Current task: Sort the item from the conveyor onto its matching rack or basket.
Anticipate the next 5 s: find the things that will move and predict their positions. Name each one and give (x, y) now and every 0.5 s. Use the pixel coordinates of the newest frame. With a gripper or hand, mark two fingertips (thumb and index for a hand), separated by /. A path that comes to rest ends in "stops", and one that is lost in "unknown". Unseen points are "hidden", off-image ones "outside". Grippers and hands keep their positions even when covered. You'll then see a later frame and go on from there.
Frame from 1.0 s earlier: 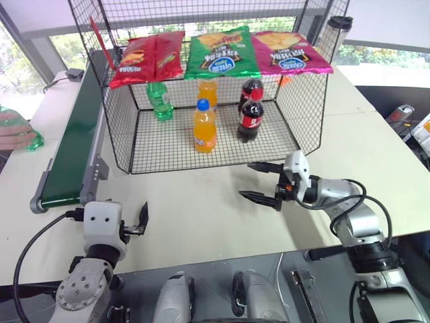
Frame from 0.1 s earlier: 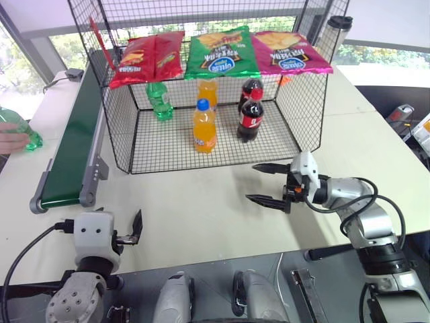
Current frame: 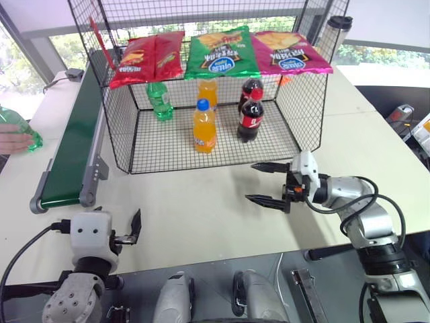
green soda bottle with yellow cap: (14, 128) (40, 40) (85, 48) (82, 61) (76, 78) (66, 99) (58, 125) (44, 160) (34, 176) (65, 162) (104, 144)
left gripper: (101, 207)/(140, 208) (79, 206)/(122, 201) (60, 201)/(104, 194) (50, 210)/(94, 202) (42, 213)/(87, 204) (36, 202)/(81, 194) (35, 198)/(79, 190) (32, 192)/(77, 186) (36, 182)/(68, 175) (65, 170)/(97, 165) (103, 154)/(134, 151)
right gripper: (251, 166)/(245, 196) (246, 157)/(237, 186) (240, 155)/(231, 185) (236, 155)/(227, 185) (235, 156)/(227, 187) (234, 156)/(226, 187) (237, 160)/(229, 190) (238, 161)/(230, 191) (238, 161)/(230, 190) (236, 161)/(229, 192) (235, 161)/(229, 195)
human hand: (19, 127)/(32, 137) (48, 38)/(57, 49) (85, 42)/(96, 47) outside outside outside outside outside outside outside outside

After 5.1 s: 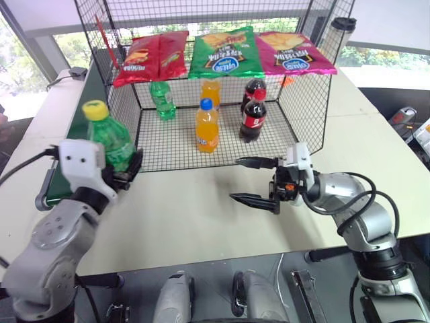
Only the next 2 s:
green soda bottle with yellow cap: (112, 140) (152, 130) (165, 122) (164, 126) (164, 126)
left gripper: (110, 151)/(142, 149) (146, 138)/(169, 137) (157, 130)/(181, 129) (145, 131)/(178, 130) (132, 167)/(170, 167)

